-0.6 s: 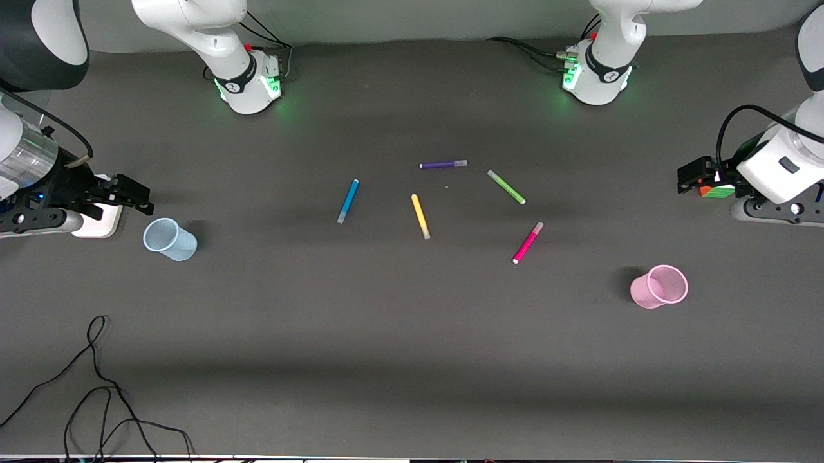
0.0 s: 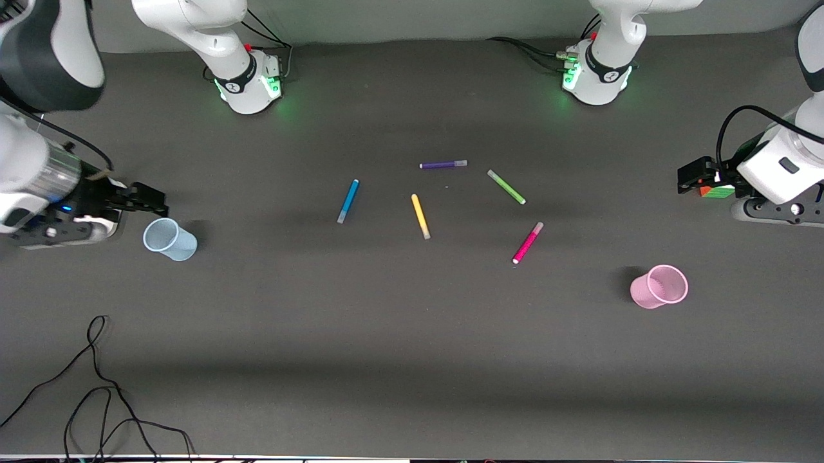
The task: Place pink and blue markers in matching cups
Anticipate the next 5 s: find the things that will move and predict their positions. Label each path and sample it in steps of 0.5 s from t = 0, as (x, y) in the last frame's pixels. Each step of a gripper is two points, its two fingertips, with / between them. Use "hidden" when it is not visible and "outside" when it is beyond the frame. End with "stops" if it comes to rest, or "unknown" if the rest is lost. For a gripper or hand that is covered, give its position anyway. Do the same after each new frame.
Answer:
blue marker: (348, 201) (348, 201) (348, 201) (348, 201) (348, 201) (349, 202) (316, 203) (239, 205) (161, 206) (130, 228) (143, 237)
robot's left gripper: (681, 189)/(733, 193) (656, 187)/(709, 194) (560, 193)/(606, 211) (534, 217)/(573, 234) (525, 223)/(557, 239) (519, 228)/(549, 242) (520, 230)/(547, 243) (529, 231)/(542, 237) (534, 232)/(539, 235) (558, 229)/(564, 232) (640, 217)/(647, 219)
robot's right gripper: (122, 217)/(166, 212) (222, 211)/(261, 208) (295, 210)/(327, 215) (318, 214)/(346, 224) (329, 209)/(354, 218) (339, 211)/(347, 213) (335, 211)/(340, 213) (250, 214)/(257, 216) (151, 205)/(159, 205) (120, 238)/(128, 237) (138, 241)/(145, 240)

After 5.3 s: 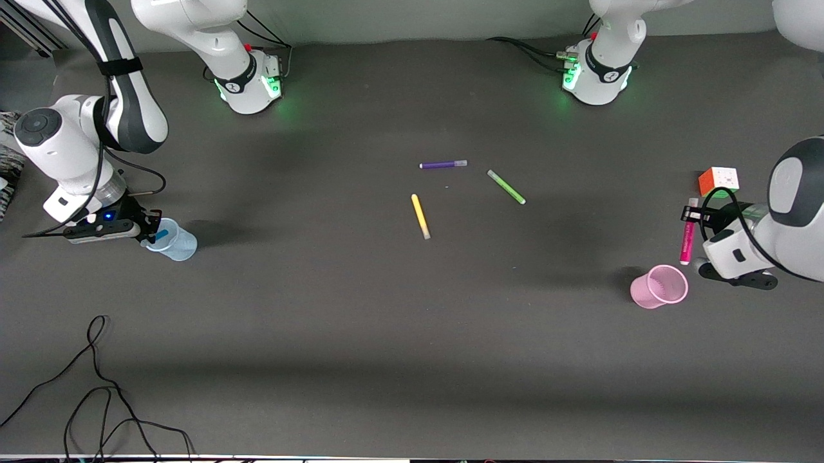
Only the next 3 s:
pink marker: (689, 233) (686, 240) (675, 253) (666, 266) (664, 273) stops
robot's left gripper: (687, 211)/(694, 213) (688, 218)/(695, 220) (674, 234)/(681, 235) (669, 249)/(676, 250) (661, 253)/(692, 258) (678, 257)/(723, 260) (697, 236)/(749, 238)
robot's right gripper: (145, 242)/(152, 241) (149, 240)/(160, 239) (126, 243)/(165, 237) (120, 235)/(161, 227) (90, 199)/(138, 191) (83, 190)/(133, 185) (81, 195)/(131, 191)

